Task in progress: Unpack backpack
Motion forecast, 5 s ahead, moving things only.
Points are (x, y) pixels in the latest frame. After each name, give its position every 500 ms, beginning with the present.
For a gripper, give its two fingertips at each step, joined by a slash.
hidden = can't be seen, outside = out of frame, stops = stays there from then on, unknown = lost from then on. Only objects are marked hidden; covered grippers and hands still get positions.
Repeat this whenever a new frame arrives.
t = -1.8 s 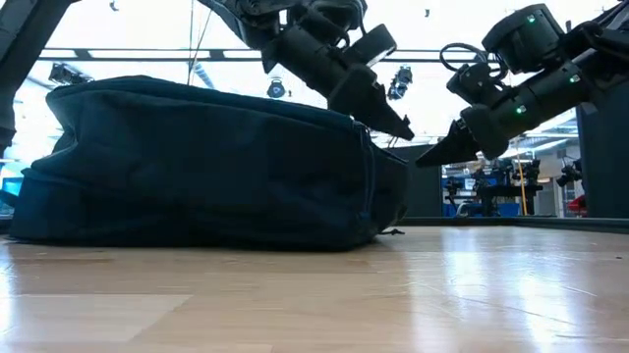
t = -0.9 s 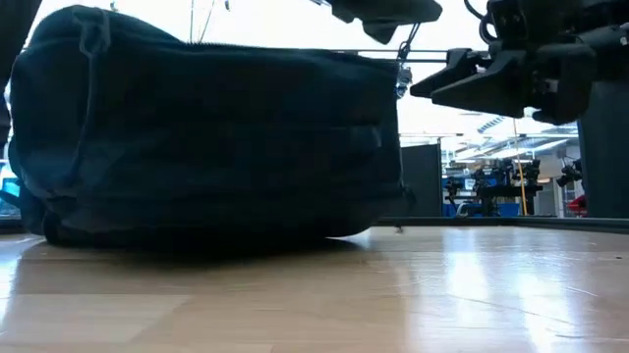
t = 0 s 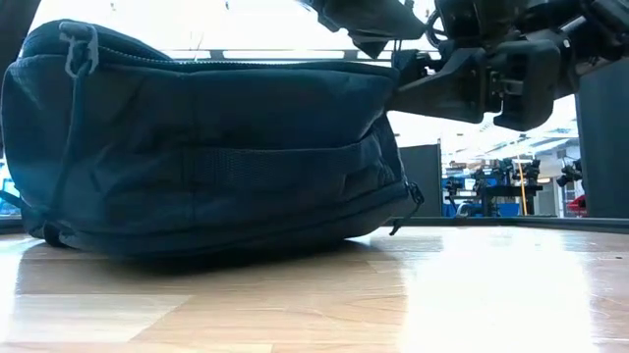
dark blue backpack: (201, 147) (197, 141) (206, 145) (233, 158) (262, 166) (275, 170) (275, 173) stops
robot's left gripper: (420, 29)/(420, 29) (419, 30)/(419, 30) (380, 18)/(380, 18) (325, 10)/(325, 10) (320, 3)/(320, 3) (326, 84)/(322, 80) (311, 44)/(300, 33) outside (195, 10)/(195, 10) (205, 52)/(205, 52) (189, 59)/(189, 59)
robot's right gripper: (380, 101)/(358, 95) (372, 99)/(371, 99) (359, 124)/(359, 124) (380, 150)/(380, 150) (406, 160)/(406, 160) (406, 152)/(403, 153) (422, 87)/(410, 98) (423, 52)/(419, 56) (480, 10)/(479, 10) (485, 57)/(485, 57) (497, 51)/(497, 51)

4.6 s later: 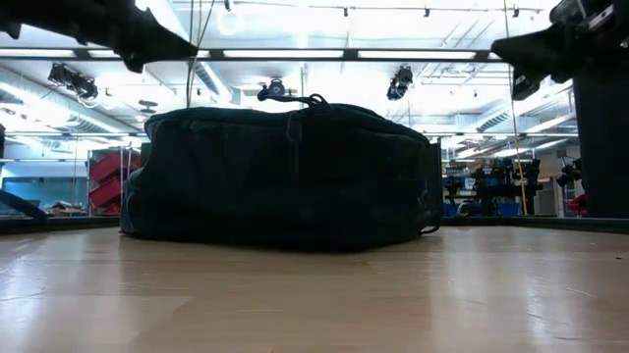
robot's left gripper: (199, 51)/(199, 51) (193, 66)/(193, 66) (192, 77)/(192, 77) (188, 96)/(188, 96) stops
robot's right gripper: (491, 48)/(491, 49) (497, 51)/(497, 51) (492, 84)/(491, 85) stops

